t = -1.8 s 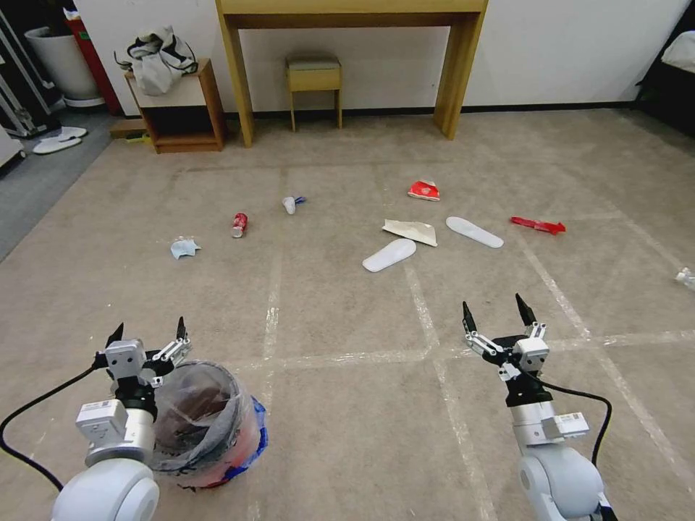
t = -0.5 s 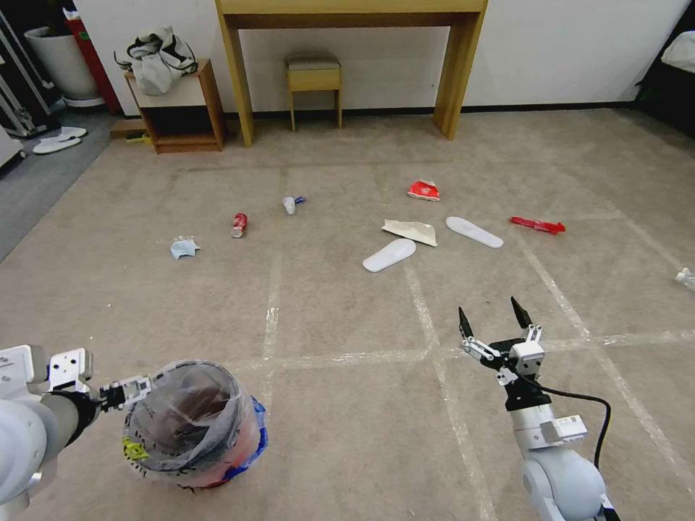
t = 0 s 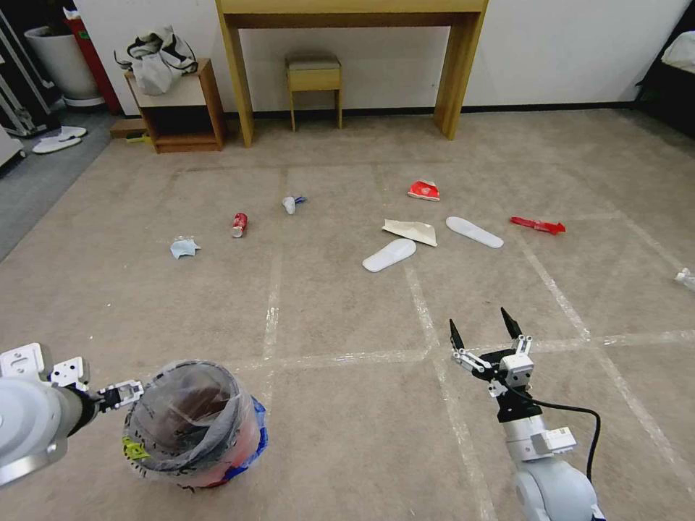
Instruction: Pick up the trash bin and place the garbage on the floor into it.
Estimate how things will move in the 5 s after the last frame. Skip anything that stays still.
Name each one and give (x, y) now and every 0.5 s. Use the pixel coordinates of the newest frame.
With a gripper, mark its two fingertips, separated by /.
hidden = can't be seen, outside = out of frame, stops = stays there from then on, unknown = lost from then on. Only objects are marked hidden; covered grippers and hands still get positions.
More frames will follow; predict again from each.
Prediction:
trash bin with plastic liner: (197, 424) (197, 424) (197, 424) (197, 424) (197, 424) (198, 424) (200, 424) (199, 423) (194, 422) (195, 400) (187, 395)
robot's left gripper: (80, 415)/(142, 390) (84, 421)/(141, 394) (93, 434)/(150, 408) (114, 427)/(166, 405) (108, 437)/(158, 413) (117, 440)/(158, 420) (135, 436)/(148, 430) (150, 440)/(154, 438) (145, 432)/(145, 432) (144, 410)/(144, 410) (133, 410)/(133, 409)
robot's right gripper: (504, 312)/(453, 322) (499, 310)/(448, 321) (497, 311)/(447, 321) (501, 311)/(449, 321) (493, 312)/(443, 322) (490, 311)/(441, 321) (490, 312)/(441, 322) (492, 314)/(443, 323) (496, 315)/(447, 324) (500, 317)/(450, 325) (510, 317)/(459, 321)

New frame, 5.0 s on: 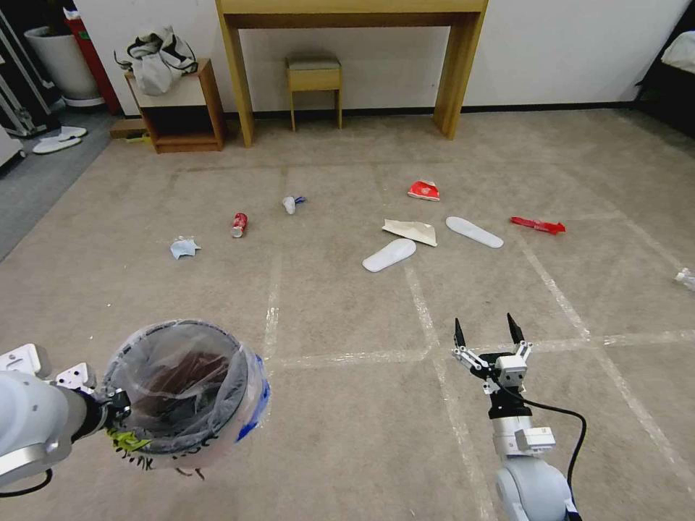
trash bin with plastic liner: (187, 395) (182, 396) (193, 399) (195, 401) (197, 402) stops
white disposable slipper: (389, 255) (389, 255) (389, 255) (390, 260) (392, 273) (395, 294) (398, 313) (401, 331) (404, 348) (406, 359) (408, 370)
robot's left gripper: (133, 410)/(133, 409) (125, 416)/(126, 416) (137, 418)/(137, 418) (139, 421)/(139, 420) (141, 421)/(141, 420) (143, 420)/(143, 420) (147, 417)/(147, 417) stops

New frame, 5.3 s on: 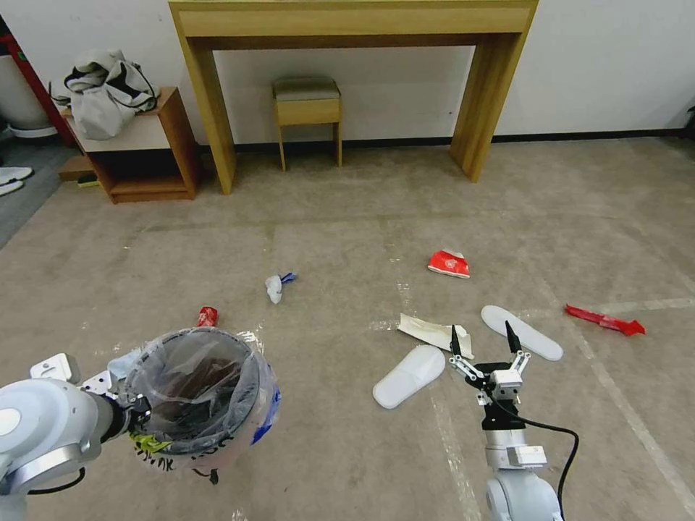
trash bin with plastic liner: (202, 401) (201, 401) (201, 400) (202, 398) (200, 397) (199, 397) (196, 395) (193, 391) (194, 388) (189, 392) (186, 397)
white disposable slipper: (409, 377) (404, 377) (378, 373) (347, 374) (347, 386) (348, 399) (349, 411) (350, 418) stops
robot's left gripper: (148, 417)/(148, 417) (148, 417)/(148, 416) (149, 418)/(149, 418) (147, 417)/(147, 417) (147, 417)/(147, 417) (146, 416)/(147, 416) (142, 414)/(142, 414) (140, 412)/(140, 412) (143, 408)/(143, 408) (137, 413)/(137, 412) (133, 417)/(133, 417)
robot's right gripper: (509, 325)/(455, 328) (510, 325)/(456, 328) (511, 327)/(457, 330) (513, 328)/(458, 331) (511, 329)/(457, 332) (510, 329)/(456, 332) (509, 328)/(455, 331) (512, 317)/(458, 322) (469, 305)/(427, 313) (396, 324)/(361, 319) (348, 339)/(312, 328)

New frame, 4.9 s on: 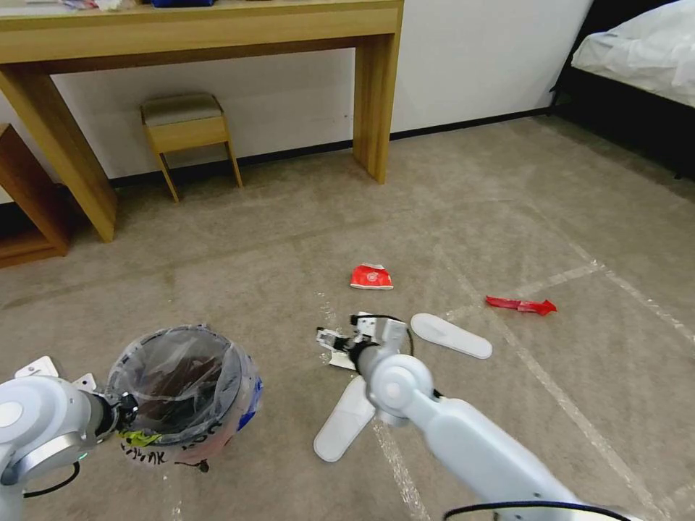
trash bin with plastic liner: (185, 396) (190, 401) (195, 403) (199, 404) (200, 403) (203, 404) (206, 406) stops
robot's left gripper: (133, 417)/(133, 417) (140, 423)/(141, 423) (144, 423)/(144, 423) (147, 426)/(147, 426) (148, 424)/(148, 423) (151, 426)/(151, 425) (155, 426)/(155, 426) stops
robot's right gripper: (351, 337)/(315, 327) (376, 354)/(339, 342) (384, 372)/(347, 360) (387, 383)/(352, 370) (384, 386)/(350, 373) (378, 383)/(344, 371) (383, 388)/(350, 376) (380, 390)/(347, 379) (384, 394)/(352, 382) (384, 397)/(356, 386) (382, 397)/(358, 388)

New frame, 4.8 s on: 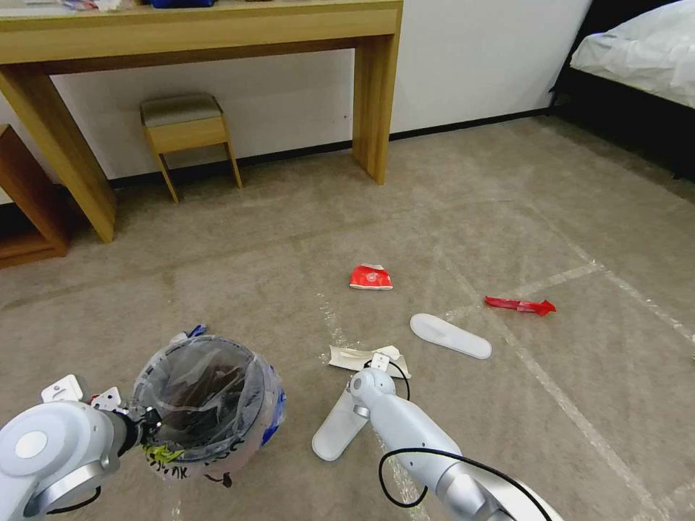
trash bin with plastic liner: (208, 408) (209, 407) (210, 406) (211, 405) (211, 404) (215, 403) (221, 403) (227, 404) (231, 405) (233, 411) (233, 414)
white disposable slipper: (347, 418) (359, 414) (371, 411) (386, 405) (422, 381) (471, 323) (408, 284) (346, 245) (237, 288) (193, 317) (192, 333)
robot's left gripper: (157, 428)/(157, 428) (159, 426)/(159, 425) (160, 426)/(160, 426) (160, 426)/(160, 426) (161, 423)/(161, 423) (162, 423)/(163, 423) (166, 425)/(166, 425) (177, 424)/(178, 424) (182, 425)/(183, 425) (184, 431)/(185, 431) (181, 435)/(181, 434)
robot's right gripper: (383, 398)/(355, 387) (380, 394)/(363, 388) (390, 392)/(386, 390) (400, 390)/(399, 390) (445, 360)/(445, 360) (508, 302)/(507, 302) (466, 204)/(466, 204) (351, 180)/(351, 180) (217, 239)/(217, 240) (181, 267)/(180, 267) (179, 280)/(178, 280)

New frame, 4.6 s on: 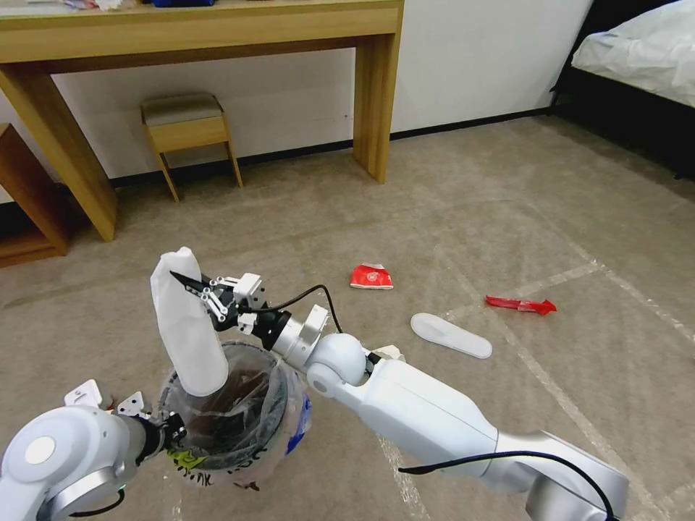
trash bin with plastic liner: (233, 412) (233, 415) (232, 417) (231, 419) (230, 417) (229, 417) (223, 416) (212, 410) (207, 407) stops
white disposable slipper: (188, 321) (193, 336) (198, 350) (203, 365) (191, 359) (199, 356) (198, 356) (184, 356) (179, 354) stops
robot's left gripper: (184, 433)/(184, 433) (181, 436)/(181, 435) (178, 435)/(178, 435) (180, 434)/(180, 434) (179, 432)/(179, 432) (178, 431)/(178, 430) (177, 429)/(177, 429) (160, 429)/(160, 429) (155, 430)/(155, 430) stops
robot's right gripper: (179, 271)/(179, 271) (182, 283)/(182, 284) (190, 301)/(190, 302) (195, 314)/(189, 322) (208, 301)/(183, 336) (219, 294)/(184, 343) (222, 297)/(187, 346) (221, 249)/(180, 298) (301, 182)/(258, 210) (430, 191)/(391, 197) (495, 226)/(450, 227)

